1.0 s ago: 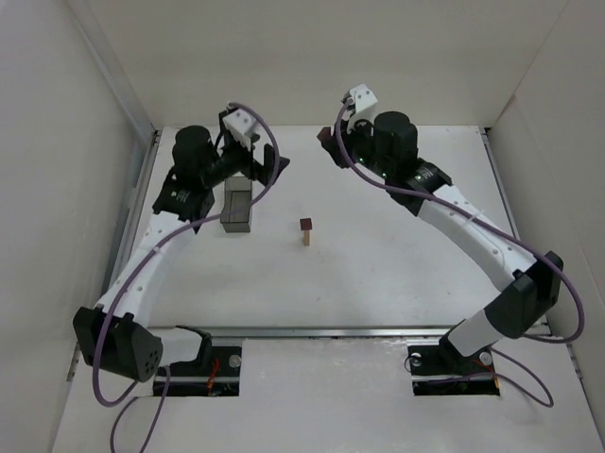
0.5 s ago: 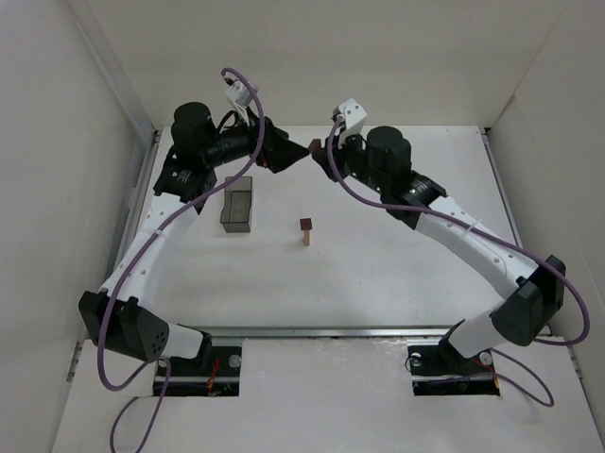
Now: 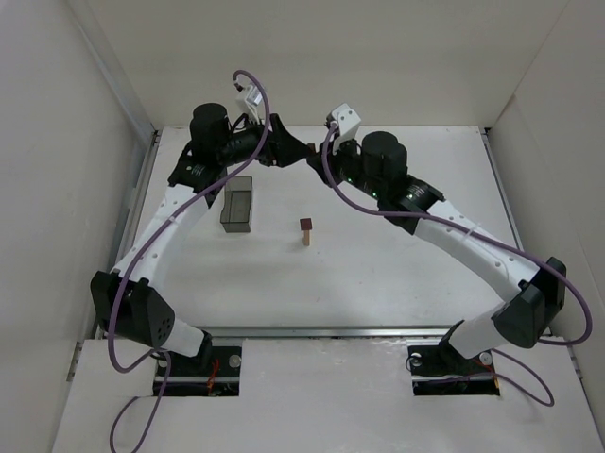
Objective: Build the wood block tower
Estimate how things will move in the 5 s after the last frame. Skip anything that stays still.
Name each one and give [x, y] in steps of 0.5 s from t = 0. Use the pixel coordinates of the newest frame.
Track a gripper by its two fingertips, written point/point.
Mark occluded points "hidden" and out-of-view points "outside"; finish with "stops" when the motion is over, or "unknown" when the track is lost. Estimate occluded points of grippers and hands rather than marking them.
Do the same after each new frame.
dark red wooden roof block: [311, 150] [310, 151] [308, 152] hidden [294, 189] [305, 218] hidden [305, 221] hidden hidden hidden
robot's left gripper: [296, 146]/[312, 149] [302, 150]/[310, 152] [305, 152]/[309, 153] [297, 163]/[303, 166] [287, 183]/[290, 191] [302, 215]/[302, 224] [310, 222]/[310, 230] [308, 215]/[309, 223] [307, 218]/[307, 226] stops
robot's right gripper: [308, 158]/[311, 155] [307, 159]/[310, 157] [305, 161]/[309, 158] [295, 179]/[319, 158] [335, 208]/[361, 189] [375, 200]/[406, 196] [384, 201]/[414, 197] [383, 202]/[412, 197] [384, 202]/[413, 197] [385, 208]/[414, 203] [386, 208]/[415, 203]

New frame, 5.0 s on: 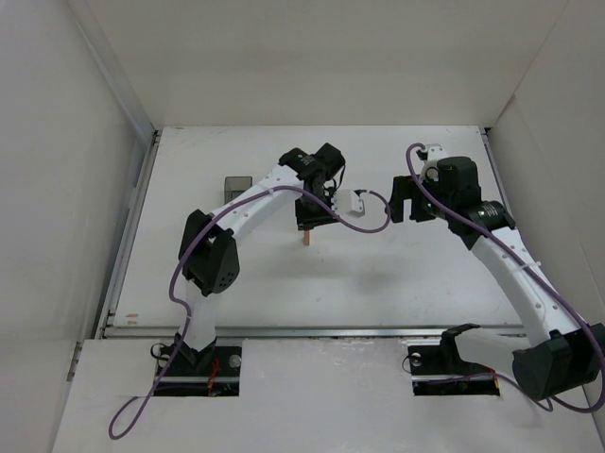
robot's left gripper: [308, 221]/[308, 229] [307, 220]/[307, 228] [307, 220]/[308, 228] [307, 219]/[307, 227] [308, 218]/[308, 226] [309, 218]/[309, 226] [308, 216]/[308, 225] [308, 217]/[308, 226] [308, 215]/[308, 229] [311, 209]/[311, 230] [309, 175]/[320, 196]

